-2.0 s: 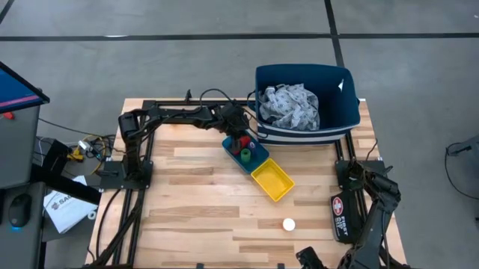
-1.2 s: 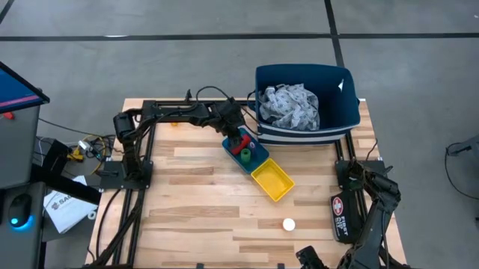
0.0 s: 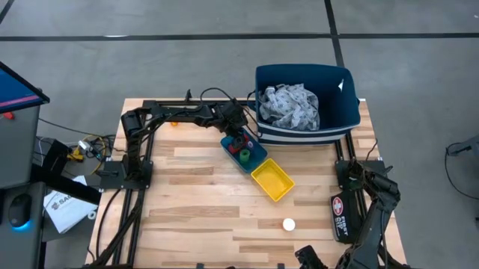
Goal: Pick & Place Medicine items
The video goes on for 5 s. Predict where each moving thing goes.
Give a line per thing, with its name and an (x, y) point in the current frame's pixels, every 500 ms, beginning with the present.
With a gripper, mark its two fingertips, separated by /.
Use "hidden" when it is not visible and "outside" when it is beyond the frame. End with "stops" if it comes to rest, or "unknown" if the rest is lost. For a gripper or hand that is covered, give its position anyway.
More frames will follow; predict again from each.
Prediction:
orange pill bottle with white cap: hidden hidden hidden hidden (219, 123) (219, 123) (219, 123) (219, 124) (217, 123) (216, 121) (213, 116)
robot's left gripper: (243, 132)/(246, 140) (244, 133)/(246, 138) (244, 134)/(245, 138) (242, 127)/(244, 132) (217, 118)/(221, 122) (214, 111)/(221, 118) (214, 113)/(223, 122) (214, 115)/(222, 124) (214, 115)/(220, 121) (213, 116)/(219, 122) (212, 112)/(217, 118)

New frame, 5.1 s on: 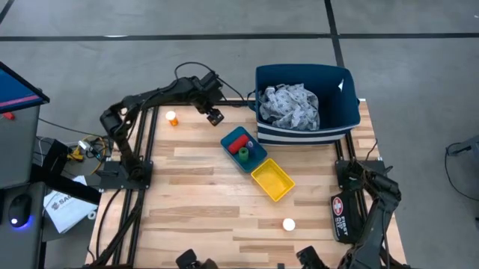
orange pill bottle with white cap: (213, 114) (214, 130) (229, 158) (242, 167) (254, 175) (264, 181) (264, 178) (264, 174) stops
robot's left gripper: (211, 111)/(217, 118) (215, 125)/(220, 133) (226, 151)/(230, 160) (241, 159)/(244, 168) (253, 171)/(255, 181) (264, 173)/(266, 183) (265, 167)/(267, 177) (264, 165)/(266, 175) (265, 165)/(267, 175) (265, 166)/(266, 176) (261, 167)/(263, 177)
robot's right gripper: outside outside outside outside (291, 248)/(299, 243) (290, 237)/(299, 233) (288, 234)/(297, 230) stops

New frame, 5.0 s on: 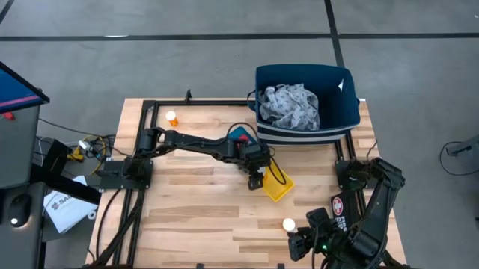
orange pill bottle with white cap: (172, 119) (172, 119) (172, 119) hidden (172, 119) (172, 119) (173, 119) (176, 119) (182, 121) (183, 120) hidden
robot's left gripper: (261, 167)/(263, 177) (262, 167)/(264, 178) (264, 162)/(267, 173) (229, 119)/(235, 129) (175, 103)/(187, 102) (166, 110)/(177, 109) (164, 114)/(177, 113) (169, 115)/(181, 114) (177, 120)/(188, 120) (179, 116)/(189, 117) (192, 128)/(200, 131)

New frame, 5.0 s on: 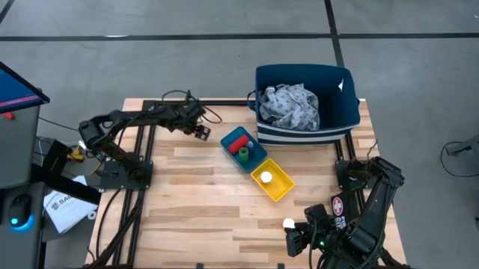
orange pill bottle with white cap: hidden hidden (193, 123) (194, 123) (194, 123) hidden hidden hidden (201, 171) (215, 186) (230, 201)
robot's left gripper: (192, 128)/(200, 131) (187, 127)/(198, 131) (186, 119)/(199, 121) (190, 118)/(203, 121) (191, 119)/(202, 121) (191, 121)/(198, 123) (191, 122)/(198, 125) (194, 133)/(201, 138) (200, 169)/(202, 178) (223, 198)/(222, 208) (239, 210)/(236, 220)

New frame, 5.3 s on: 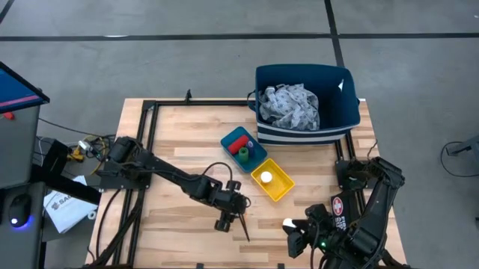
robot's left gripper: (241, 207)/(238, 217) (239, 205)/(236, 215) (238, 207)/(234, 216) (238, 203)/(234, 213) (239, 202)/(233, 214) (238, 201)/(232, 214) (236, 196)/(230, 208) (229, 192)/(224, 204) (235, 198)/(232, 205) (239, 205)/(236, 212) (242, 206)/(239, 213)

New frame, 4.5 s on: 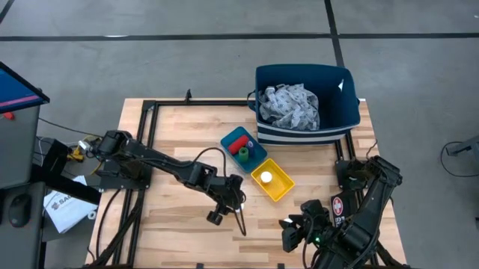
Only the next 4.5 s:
robot's left gripper: (239, 205)/(236, 212) (242, 206)/(239, 213) (242, 202)/(240, 208) (239, 202)/(236, 208) (239, 206)/(236, 211) (241, 205)/(238, 211) (246, 206)/(244, 212) (228, 179)/(228, 187) (201, 172)/(202, 180) (193, 168)/(195, 176)
robot's right gripper: (278, 221)/(287, 216) (280, 223)/(289, 218) (281, 224)/(290, 219) (281, 224)/(290, 219) (281, 224)/(289, 219) (281, 224)/(289, 219) (280, 223)/(289, 218) (275, 215)/(284, 209) (239, 184)/(250, 175) (234, 196)/(240, 184)

